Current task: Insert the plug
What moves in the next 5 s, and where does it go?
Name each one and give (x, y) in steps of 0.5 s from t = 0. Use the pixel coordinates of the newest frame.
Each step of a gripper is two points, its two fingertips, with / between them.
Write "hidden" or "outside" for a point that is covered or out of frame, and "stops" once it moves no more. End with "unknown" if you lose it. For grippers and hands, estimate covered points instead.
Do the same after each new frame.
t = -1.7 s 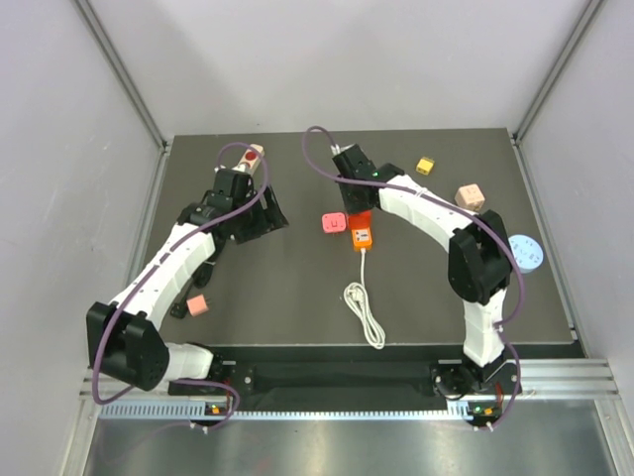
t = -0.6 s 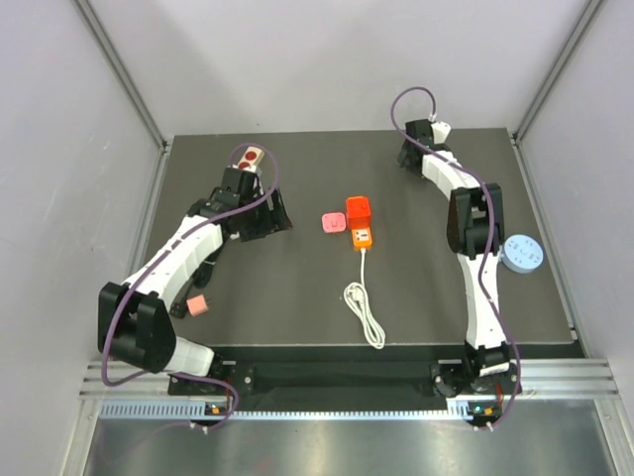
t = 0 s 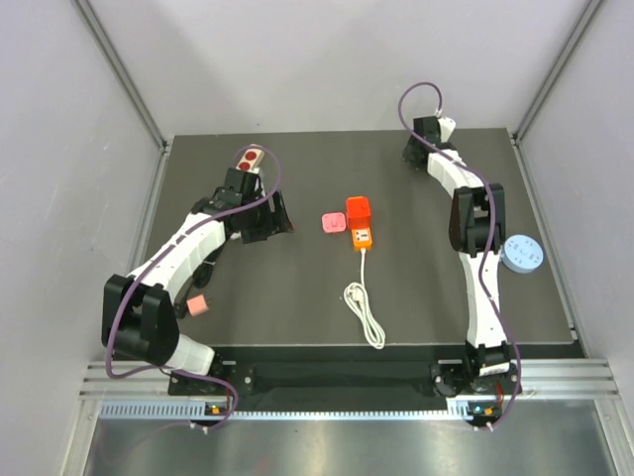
yellow plug adapter: hidden hidden hidden (410, 215) (364, 228) (347, 233) (341, 237) (345, 241) (351, 214) (356, 194) (358, 196)
robot's left gripper: (267, 237)/(292, 229) (268, 237)/(292, 229) (270, 235)/(293, 227) (297, 214)/(314, 202) (317, 219)/(331, 206) (327, 230)/(342, 219) (338, 234)/(348, 225) (345, 236)/(349, 230) (352, 206)/(353, 199) (356, 192)/(355, 185) (360, 193)/(359, 186)
robot's right gripper: (410, 160)/(429, 169) (417, 155)/(429, 163) (406, 175)/(419, 180) (407, 204)/(420, 203) (353, 222)/(364, 215) (341, 226)/(351, 218) (334, 230)/(344, 222) (328, 230)/(348, 219) (354, 221)/(369, 228) (359, 199)/(365, 207) (359, 195)/(360, 197)

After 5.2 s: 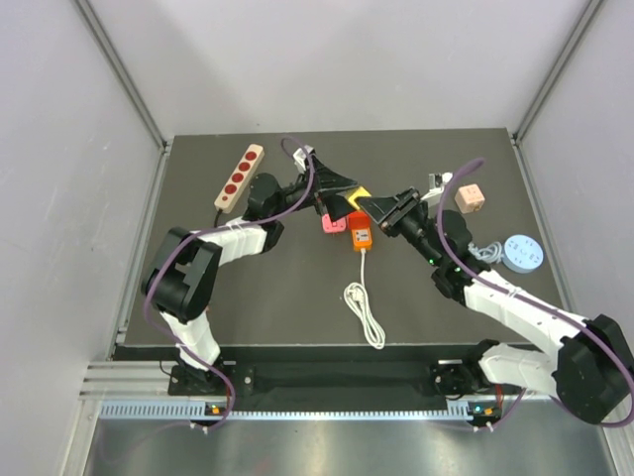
yellow plug adapter: (359, 197) (373, 182) (375, 222) (363, 229) (361, 232) (360, 233) (360, 233) (360, 234) (360, 234) (359, 233) hidden
robot's left gripper: (362, 202)/(358, 182) (306, 200)/(316, 180) (276, 234)/(297, 221) (267, 234)/(290, 224) stops
robot's right gripper: (359, 198)/(362, 200) (375, 184)/(382, 184) (373, 222)/(379, 220) (357, 228)/(363, 226) (357, 232)/(363, 230) (356, 234)/(363, 232) (355, 233)/(362, 232) (356, 236)/(362, 234) (356, 235)/(362, 234) (352, 232)/(359, 231) (351, 230)/(358, 229)

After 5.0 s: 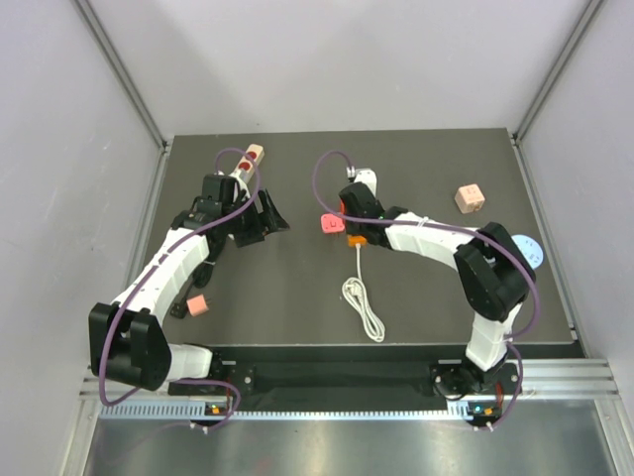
round blue power socket: (522, 254) (522, 254) (522, 254) (522, 254) (522, 254) (520, 254) (494, 247) hidden hidden (434, 249) (434, 249)
robot's left gripper: (265, 237)/(288, 227) (265, 238)/(287, 227) (263, 238)/(286, 226) (258, 226)/(283, 216) (267, 236)/(291, 229) (273, 240)/(296, 233) (274, 240)/(297, 234) (268, 240)/(292, 233) (236, 231)/(259, 217) (228, 228)/(252, 216) (224, 237)/(248, 227)
robot's right gripper: (351, 230)/(358, 229) (348, 232)/(355, 231) (347, 234)/(357, 233) (358, 256)/(385, 249) (460, 228)/(487, 241) (485, 245)/(507, 261) (474, 244)/(488, 252) (412, 260)/(427, 264) (405, 247)/(438, 254) (404, 235)/(438, 239) (401, 235)/(434, 238)

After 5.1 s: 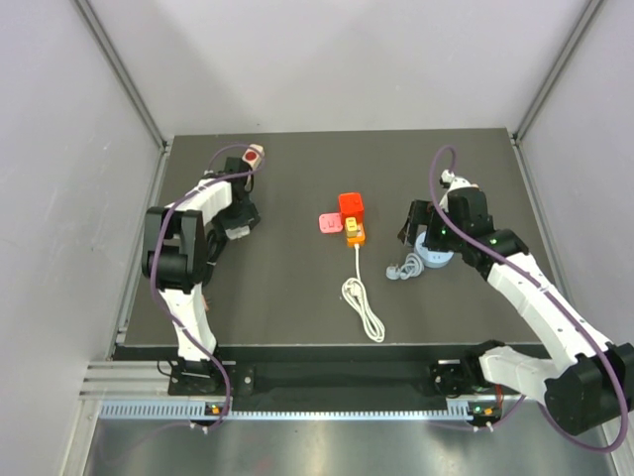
white square plug adapter: (238, 227) (262, 238) (305, 253) (340, 264) (351, 268) (360, 266) (368, 263) (372, 261) (376, 258) (376, 258) (406, 241)
robot's left gripper: (227, 238)/(249, 229) (252, 247)/(272, 241) (293, 252)/(315, 253) (325, 264)/(342, 277) (339, 270)/(354, 287) (347, 269)/(362, 289) (343, 244)/(358, 259) (355, 254)/(361, 265) (359, 260)/(363, 268) (362, 265)/(362, 265) (350, 251)/(363, 265)
robot's right gripper: (400, 235)/(433, 238) (377, 243)/(407, 243) (357, 242)/(384, 244) (352, 242)/(368, 243) (350, 273)/(361, 274) (354, 278)/(356, 278) (363, 263)/(365, 263) (373, 261)/(374, 260) (371, 258)/(371, 256) (371, 257)/(371, 256) (392, 242)/(394, 242)

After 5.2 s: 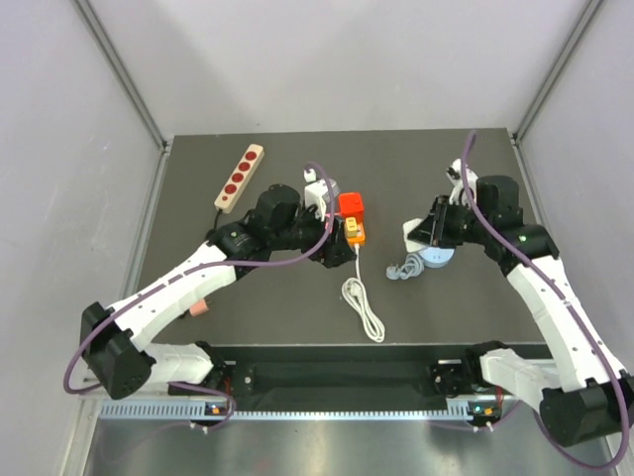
white square plug adapter: (416, 235) (433, 237) (433, 238) (433, 238) (432, 238) (432, 238) (432, 239) (432, 241) (429, 242) (421, 238) (402, 225)
robot's left gripper: (337, 243)/(356, 255) (306, 228)/(332, 239) (303, 225)/(329, 235) (304, 226)/(330, 237) (304, 226)/(330, 237) (304, 227)/(330, 237) (305, 228)/(330, 239) (305, 228)/(331, 240) (305, 228)/(331, 240) (305, 228)/(331, 240) (319, 215)/(337, 218)
robot's right gripper: (411, 235)/(414, 235) (436, 238)/(441, 238) (431, 238)/(435, 238) (430, 236)/(435, 236) (429, 236)/(433, 237) (429, 237)/(433, 237) (430, 238)/(434, 238) (429, 240)/(433, 240) (427, 240)/(431, 240) (422, 243)/(426, 243) (395, 221)/(398, 221)

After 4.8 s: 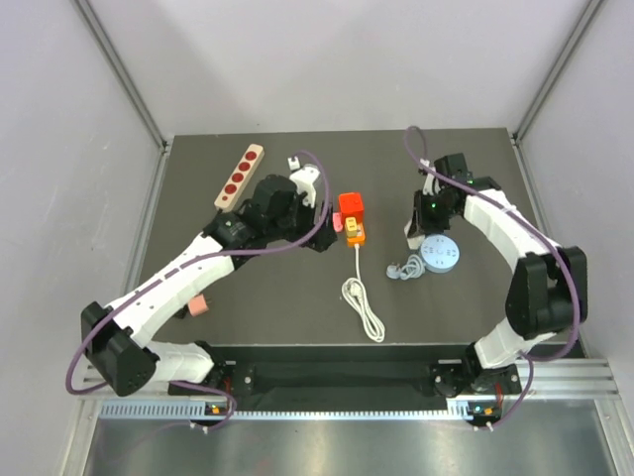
white square plug adapter: (414, 234) (390, 223) (384, 237) (385, 241) (383, 239) (386, 234) (386, 240) (385, 241) (385, 244) (384, 243) (386, 239)
robot's left gripper: (312, 227)/(335, 236) (344, 211)/(348, 213) (376, 238)/(370, 248) (378, 245)/(376, 248) (374, 243)/(375, 246) (368, 233)/(371, 234) (360, 222)/(364, 225) (367, 232)/(368, 236) (370, 235)/(371, 237) (376, 240)/(376, 241) (378, 237)/(378, 238)
robot's right gripper: (411, 236)/(414, 236) (380, 227)/(381, 226) (379, 236)/(377, 236) (379, 242)/(377, 242) (376, 239)/(376, 238) (380, 235)/(382, 234) (380, 240)/(381, 239) (378, 241)/(379, 240) (377, 245)/(378, 244) (376, 245)/(377, 242) (368, 252)/(369, 249)

